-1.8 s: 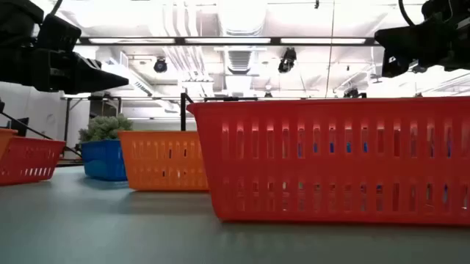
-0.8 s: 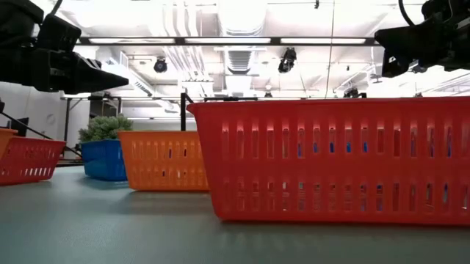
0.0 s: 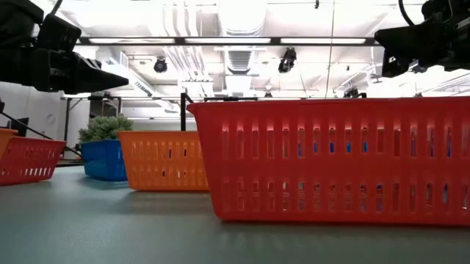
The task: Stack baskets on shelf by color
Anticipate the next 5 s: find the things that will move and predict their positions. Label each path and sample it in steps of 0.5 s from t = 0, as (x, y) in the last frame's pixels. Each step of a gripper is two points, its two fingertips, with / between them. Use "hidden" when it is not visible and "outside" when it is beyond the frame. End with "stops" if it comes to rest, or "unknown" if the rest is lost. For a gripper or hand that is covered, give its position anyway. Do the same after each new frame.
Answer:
robot's left gripper: (127, 89)/(127, 89) (127, 89)/(127, 89) (127, 89)/(127, 89) (127, 89)/(127, 89) (129, 82)/(129, 82) (122, 13)/(122, 13) outside outside outside outside outside
robot's right gripper: (372, 43)/(372, 43) (372, 43)/(372, 43) (372, 43)/(372, 43) (372, 43)/(372, 43) (372, 43)/(372, 43) (370, 44)/(370, 44) (361, 37)/(361, 37) (366, 8)/(366, 8) (365, 10)/(365, 10) (365, 10)/(365, 10) (363, 16)/(363, 16)

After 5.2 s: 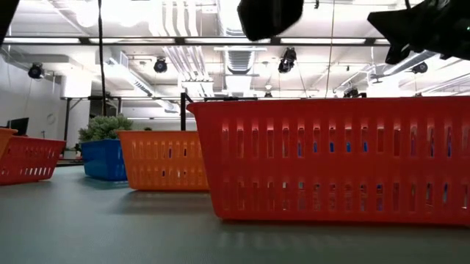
red plastic basket: (338, 161) (338, 161) (338, 161) (338, 161) (360, 76) (277, 44) (234, 102) (230, 127) (229, 134) (229, 138) (228, 139)
robot's left gripper: outside (247, 73)/(215, 38) (266, 91)/(240, 60) (257, 101)/(250, 92) outside (255, 6)/(255, 6) (237, 91)/(237, 91) (236, 110)/(237, 110) (236, 109)/(238, 109) (237, 75)/(237, 75) (219, 112)/(215, 112)
robot's right gripper: (361, 26)/(361, 26) (360, 31)/(360, 31) (360, 30)/(360, 30) (360, 31)/(360, 31) (359, 32)/(359, 32) (358, 32)/(358, 32) (358, 35)/(358, 35) (358, 37)/(358, 37) stops

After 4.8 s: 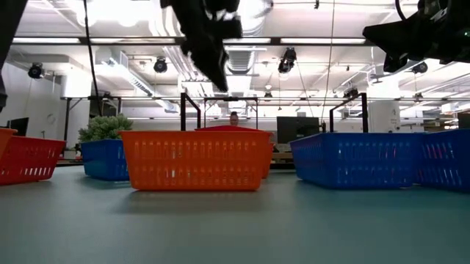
red plastic basket: (228, 139) (228, 139) (228, 139) (224, 136) (222, 137) (220, 138) stops
robot's left gripper: (223, 94)/(222, 94) (222, 120)/(217, 122) (222, 128)/(218, 131) (230, 125)/(230, 126) (233, 125)/(233, 125) (231, 128)/(231, 128) (231, 125)/(231, 126) (249, 60)/(250, 59) outside outside outside
robot's right gripper: (357, 39)/(357, 39) (357, 39)/(357, 39) (357, 40)/(357, 40) (357, 40)/(357, 40) (357, 40)/(357, 40) (357, 40)/(357, 40) (357, 40)/(357, 40) (357, 45)/(357, 45) (359, 32)/(359, 32) (348, 30)/(348, 30) (309, 16)/(309, 16)

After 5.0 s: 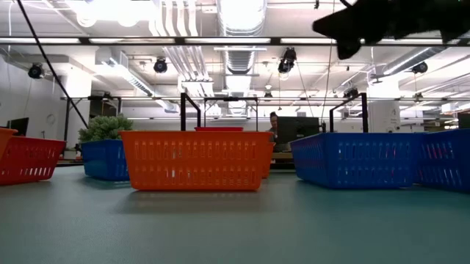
blue plastic basket: (357, 160) (357, 160) (357, 160) (357, 160) (357, 160) (356, 155) (354, 129) (329, 90) (308, 93) (289, 108) (270, 123)
robot's right gripper: (309, 16)/(309, 16) (307, 27)/(307, 27) (357, 65)/(356, 66) (361, 94)/(346, 102) (348, 123)/(337, 127) (333, 129)/(332, 130) (338, 90)/(338, 90) (314, 53)/(314, 54) (272, 80)/(272, 80) (257, 104)/(257, 104) (254, 114)/(254, 114)

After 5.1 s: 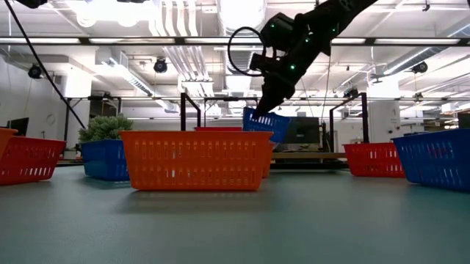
blue plastic basket: (266, 126) (266, 131) (267, 135) (267, 138) stops
robot's right gripper: (250, 113)/(250, 113) (250, 114)/(250, 114) (251, 127)/(251, 127) (250, 127)/(251, 126) (253, 113)/(253, 112) (255, 127)/(255, 127) (257, 113)/(257, 113) (264, 70)/(264, 70) (277, 69)/(276, 69) (297, 113)/(285, 104) (277, 121)/(267, 113)

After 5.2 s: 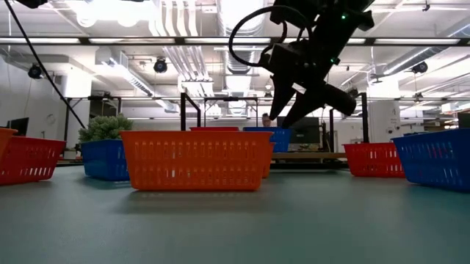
orange plastic basket: (230, 159) (221, 154) hidden hidden hidden (233, 141) (257, 101) (291, 68) (309, 75) (313, 96) (317, 117)
robot's right gripper: (274, 122)/(265, 115) (264, 151)/(255, 144) (248, 135)/(247, 135) (263, 123)/(262, 122) (251, 152)/(240, 145) (249, 149)/(248, 148) (268, 101)/(268, 101) (292, 64)/(292, 64) (304, 81)/(304, 81) (309, 106)/(309, 106) (313, 129)/(313, 129)

